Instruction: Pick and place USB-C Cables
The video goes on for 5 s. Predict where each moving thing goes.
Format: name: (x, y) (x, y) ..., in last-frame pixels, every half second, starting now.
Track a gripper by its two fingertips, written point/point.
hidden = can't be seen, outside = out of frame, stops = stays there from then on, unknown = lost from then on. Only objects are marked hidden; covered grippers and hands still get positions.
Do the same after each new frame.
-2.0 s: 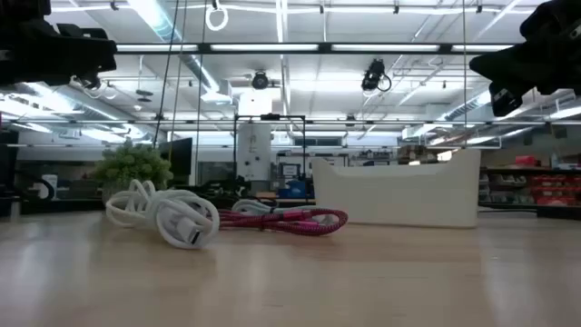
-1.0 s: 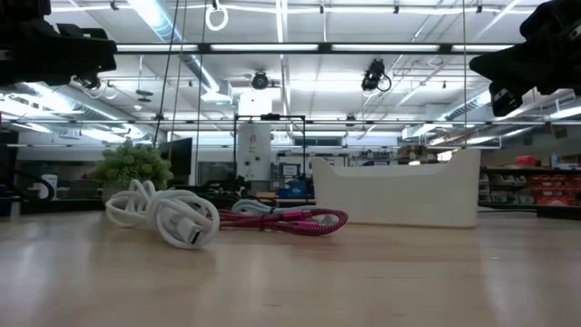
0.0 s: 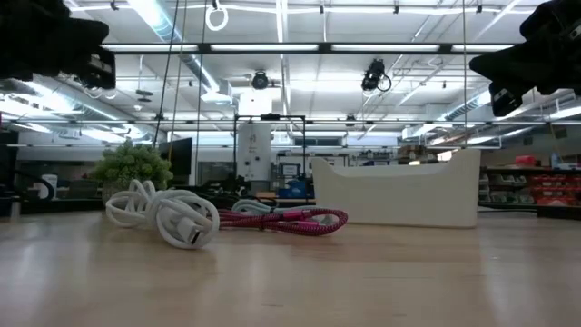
robot's left gripper: (108, 33)/(105, 31) (120, 31)/(118, 28) (126, 30)/(124, 26) (148, 56)/(148, 53) (150, 77)/(150, 74) (150, 92)/(151, 89) (176, 79)/(175, 76) (186, 94)/(184, 89) (234, 138)/(232, 114) (287, 172)/(285, 166) (282, 182)/(275, 182)

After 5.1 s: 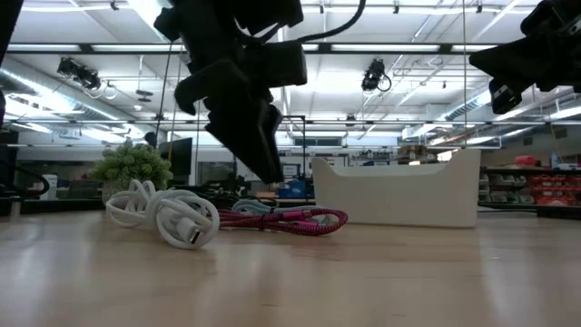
light gray coiled cable: (283, 213) (283, 213) (283, 214) (283, 214) (284, 212) (314, 166) (383, 65) (379, 1) hidden (379, 26) (386, 80)
robot's left gripper: (278, 182)/(270, 183) (283, 188)/(274, 193) (282, 208)/(272, 215) (279, 222)/(268, 230) (273, 227)/(270, 229) (303, 186)/(301, 187) (385, 66)/(385, 64) outside outside (395, 20)/(396, 18) (397, 72)/(398, 72)

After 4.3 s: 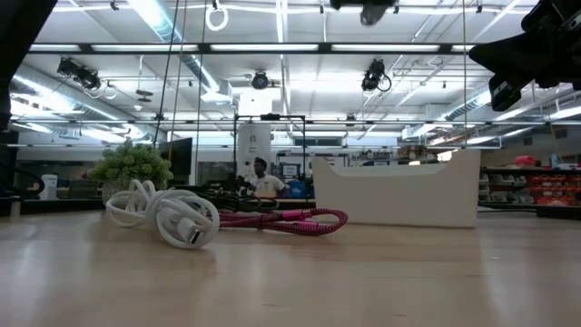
light gray coiled cable: (377, 7) (384, 62) (391, 117) (395, 141) (398, 164) hidden hidden hidden hidden hidden hidden
robot's left gripper: (394, 1)/outside (398, 54)/(399, 53) (396, 126)/(397, 126) (398, 144)/(399, 143) (398, 179)/(399, 182) (396, 175)/(398, 186) (394, 113)/(396, 119) (354, 80)/(354, 70) (296, 152)/(285, 143) (273, 205)/(258, 205) (263, 222)/(249, 225)
robot's right gripper: (479, 68)/(479, 68) (479, 66)/(479, 66) (479, 66)/(479, 66) (479, 66)/(479, 66) (479, 63)/(479, 63) (479, 62)/(479, 62) (479, 62)/(479, 62) (479, 62)/(479, 62) (479, 61)/(479, 61) (478, 58)/(478, 58) (478, 57)/(478, 57)

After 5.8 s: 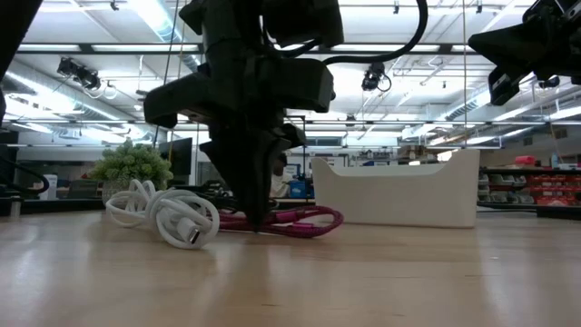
pink braided cable: (267, 222) (266, 201) (277, 191) (287, 223) (287, 223) (287, 222) (288, 222) (291, 215) (316, 159) (346, 84) (359, 43)
robot's left gripper: (258, 222)/(258, 222) (256, 199)/(256, 199) (269, 175)/(269, 175) (290, 185)/(274, 182) (292, 205)/(281, 205) (300, 208)/(289, 208) (295, 219)/(291, 220) (300, 212)/(300, 212) (325, 162)/(325, 162) (366, 58)/(366, 58) (370, 26)/(370, 26)

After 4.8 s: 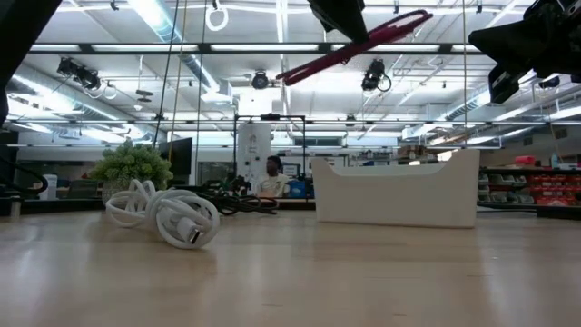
pink braided cable: (354, 49) (368, 35) (389, 28) (410, 60) (411, 117) (401, 172) hidden hidden hidden hidden hidden
robot's left gripper: (363, 39)/(363, 39) (377, 25)/(377, 25) (400, 15)/(400, 15) (419, 49)/(419, 49) (421, 110)/(421, 110) (412, 161)/(412, 161) (399, 191)/(399, 191) (389, 201)/(389, 201) (378, 187)/(377, 186) (343, 115)/(343, 112) (326, 12)/(325, 5)

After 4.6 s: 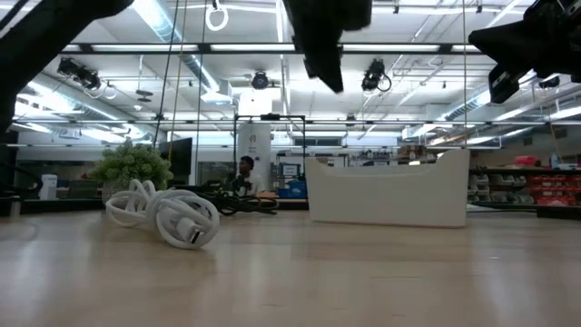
robot's left gripper: (341, 94)/(341, 89) outside outside outside (291, 7)/outside (261, 27)/(248, 17) (258, 54)/(247, 43) outside outside (133, 77)/(128, 75) (151, 128)/(126, 122)

